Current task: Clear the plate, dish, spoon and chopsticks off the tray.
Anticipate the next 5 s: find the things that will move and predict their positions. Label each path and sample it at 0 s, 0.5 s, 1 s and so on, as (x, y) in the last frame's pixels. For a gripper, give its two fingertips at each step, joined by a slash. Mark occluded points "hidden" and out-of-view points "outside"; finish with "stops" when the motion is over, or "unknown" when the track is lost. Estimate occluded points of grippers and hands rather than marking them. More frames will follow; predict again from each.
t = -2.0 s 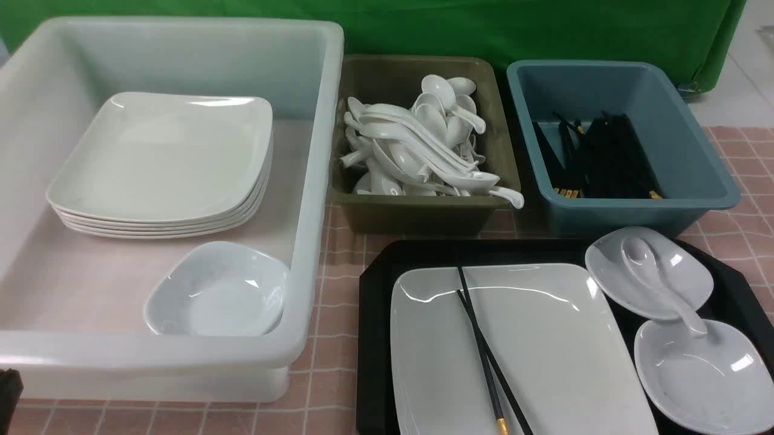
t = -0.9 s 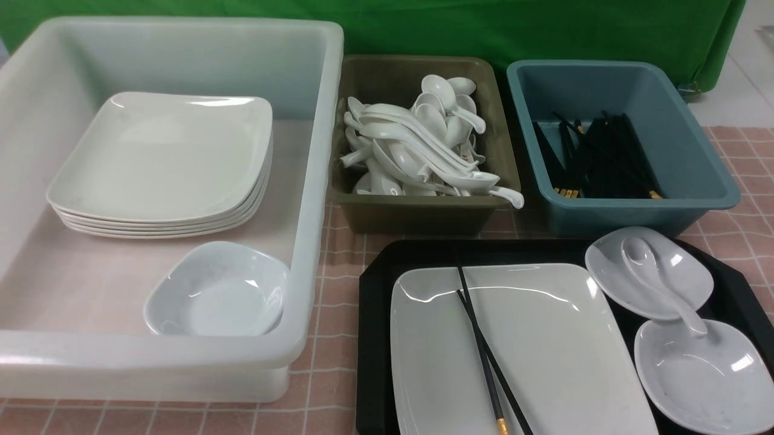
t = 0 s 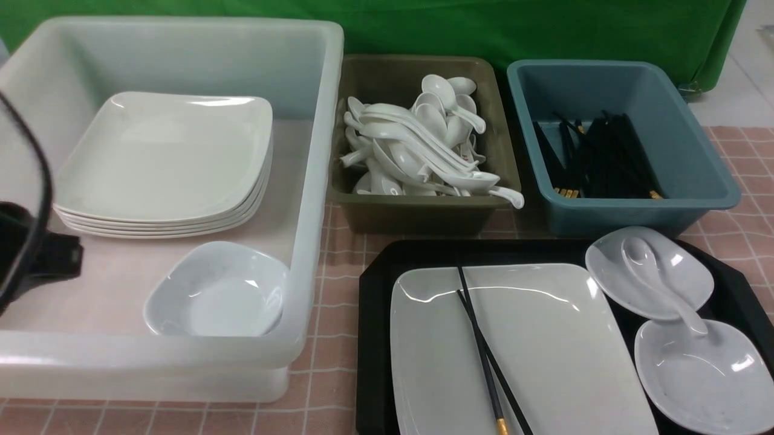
white soup spoon: (659, 279) (659, 279) (661, 280) (669, 280) (626, 231) (506, 121) (445, 75) (455, 106) stops
black chopstick with gold band: (483, 355) (483, 355) (483, 355) (483, 355) (483, 355) (483, 355) (483, 355) (483, 355) (483, 355) (487, 355) (516, 345)
robot's left gripper: (67, 258)/(69, 258) (312, 289)/(312, 289) (522, 328)/(522, 328) (550, 259)/(551, 260) (508, 219)/(508, 219) (356, 156)/(356, 156) (348, 181)/(348, 181) (406, 245)/(407, 245) (500, 390)/(511, 395) (476, 375)/(537, 403) (493, 385)/(496, 386)
robot's right gripper: outside (751, 282)/(755, 281) (652, 267)/(694, 265) (651, 300)/(685, 297) (656, 269)/(675, 267) (467, 97)/(483, 96) (418, 98)/(447, 98) (545, 69)/(547, 68) (705, 307)/(727, 298) (743, 369)/(769, 357) (739, 362)/(765, 351)

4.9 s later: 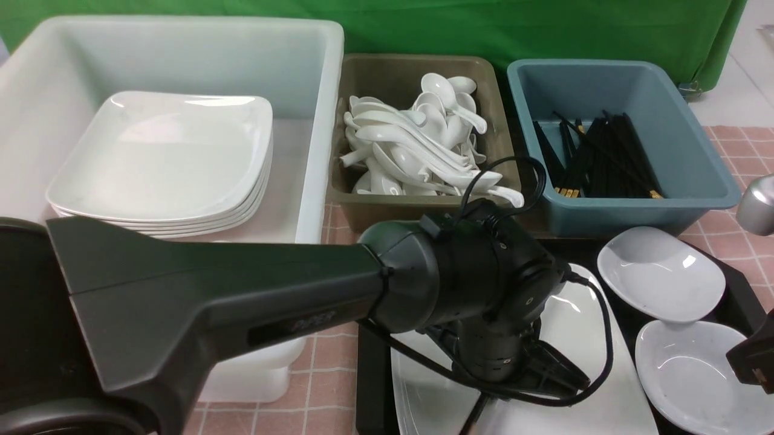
black chopstick with gold band: (505, 352) (560, 317) (637, 211) (591, 186) (589, 241) (608, 188) (614, 163) (594, 153) (585, 148) (600, 148) (589, 151)
black chopstick with gold band: (493, 373) (536, 356) (603, 269) (550, 266) (552, 315) (607, 260) (653, 220) (643, 188) (609, 163) (592, 162) (586, 166)
robot's left gripper: (493, 382)/(501, 386) (534, 360)/(537, 362) (622, 245)/(626, 246) (587, 211)/(591, 211) (583, 269)/(586, 269) (623, 196)/(626, 194) (638, 189)/(640, 186) (609, 157)/(609, 154) (620, 168)/(621, 165) (625, 156)/(626, 153) (606, 163)/(607, 160)
robot's right gripper: (739, 362)/(765, 351) (740, 361)/(766, 350) (752, 357)/outside outside outside outside (771, 256)/outside stops

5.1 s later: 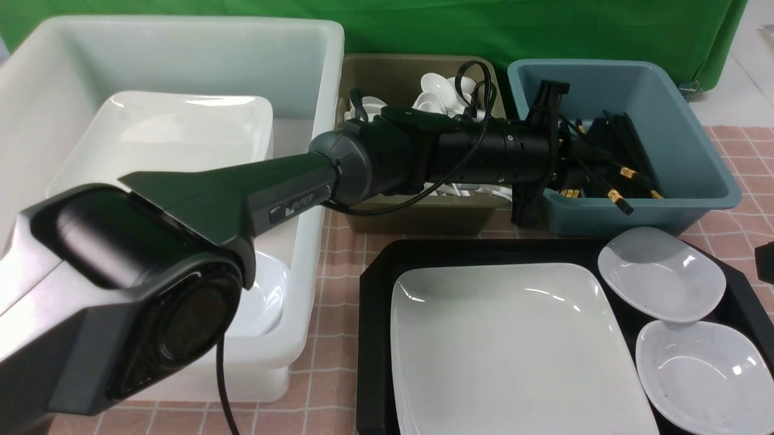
black chopstick with gold band: (587, 151) (607, 160) stops
black chopstick with gold band: (585, 167) (599, 191) (631, 176) (611, 163) stops
small white dish: (705, 376) (705, 376) (705, 376) (705, 376) (705, 376) (705, 376) (705, 376) (705, 376) (711, 376) (743, 371) (649, 214)
robot's left gripper: (604, 162)/(605, 158) (595, 167)/(600, 146) (594, 157)/(596, 147) (593, 146)/(593, 146) (613, 99)/(613, 99) outside (380, 235)/(381, 235) (375, 322)/(375, 323) (380, 312)/(381, 313) (382, 308)/(383, 308) (295, 141)/(296, 141)
robot's right gripper: (766, 258)/outside (766, 258)/outside (766, 260)/outside (767, 268)/outside outside outside (718, 421)/(739, 401) outside/(730, 404) outside/(698, 414) (716, 401)/(724, 393) (650, 218)/(657, 213)

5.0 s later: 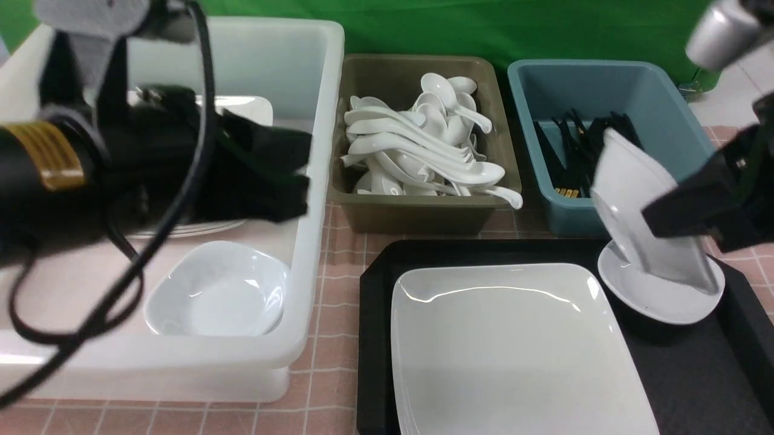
small white dish: (649, 214) (336, 175) (213, 237) (216, 289) stops
small white dish: (662, 274) (662, 274) (662, 274) (662, 274) (662, 274) (662, 274) (663, 273) (671, 268) (679, 263) (481, 151) (251, 199)
robot's left gripper: (295, 141)/(296, 141) (16, 190)/(17, 190) (17, 274)/(19, 274) (47, 276)/(48, 276) (170, 236)/(170, 236) (375, 306)/(376, 307) (467, 281)/(468, 282) (469, 278)/(470, 278) (471, 278)/(472, 279) (288, 180)/(289, 181) (39, 219)/(40, 219)
robot's right gripper: (650, 218)/(657, 213) (287, 190)/(294, 183) (199, 259)/(204, 252) (180, 302)/(226, 253) (461, 126)/(465, 123) (678, 309)/(728, 284) (648, 328)/(690, 294) (633, 328)/(656, 307) (657, 298)/(663, 293) (486, 152)/(492, 146) (201, 214)/(207, 207)

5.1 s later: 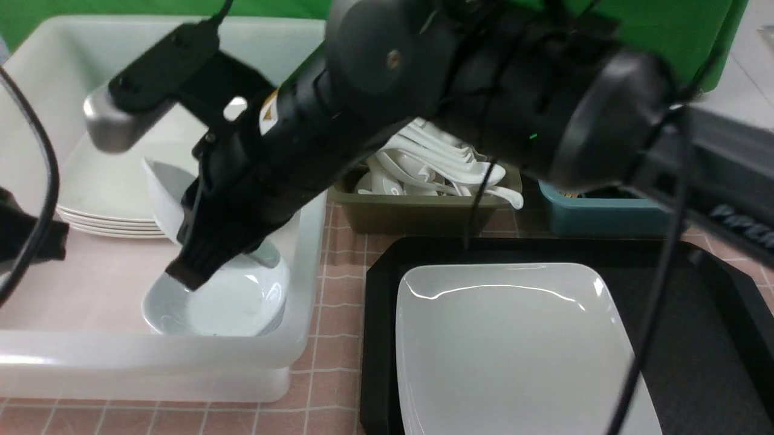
small white dish: (206, 217) (210, 251) (214, 284) stops
large white square plate: (519, 356) (519, 356) (519, 356) (519, 356) (519, 356) (520, 355) (519, 330) (503, 206) (434, 92) (200, 37) (152, 58)
robot's left gripper: (39, 242)/(40, 242) (40, 238)/(41, 238) (150, 216)/(151, 216) (371, 299)/(372, 300) (469, 392)/(469, 393) (465, 391)/(466, 392) (415, 336)/(416, 337) (269, 206)/(270, 206) (62, 152)/(63, 152) outside outside
robot's right gripper: (190, 237)/(195, 230) (180, 313)/(215, 260) (427, 125)/(430, 122) (682, 338)/(686, 337) outside outside (647, 424)/(663, 428) (686, 305)/(693, 306) (592, 66)/(598, 70) (312, 28)/(318, 33) (259, 85)/(265, 89)

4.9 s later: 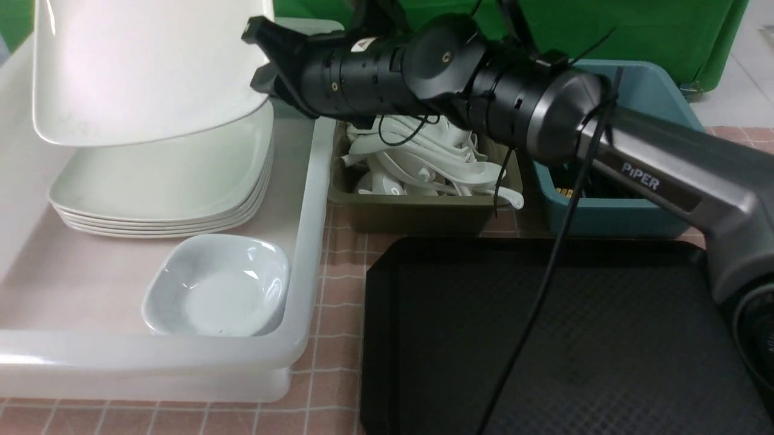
large white square plate: (151, 51) (154, 85) (158, 119) (161, 153) stops
robot's left gripper: outside outside outside (115, 129)/(116, 129) (115, 143)/(116, 144) (76, 325)/(77, 325) (67, 323)/(68, 323) (49, 319)/(51, 320) (7, 378)/(9, 378) (11, 383)/(13, 383) (11, 383)/(13, 383)
robot's right gripper: (260, 74)/(266, 78) (253, 80)/(273, 94) (252, 98)/(272, 106) outside outside outside outside stops

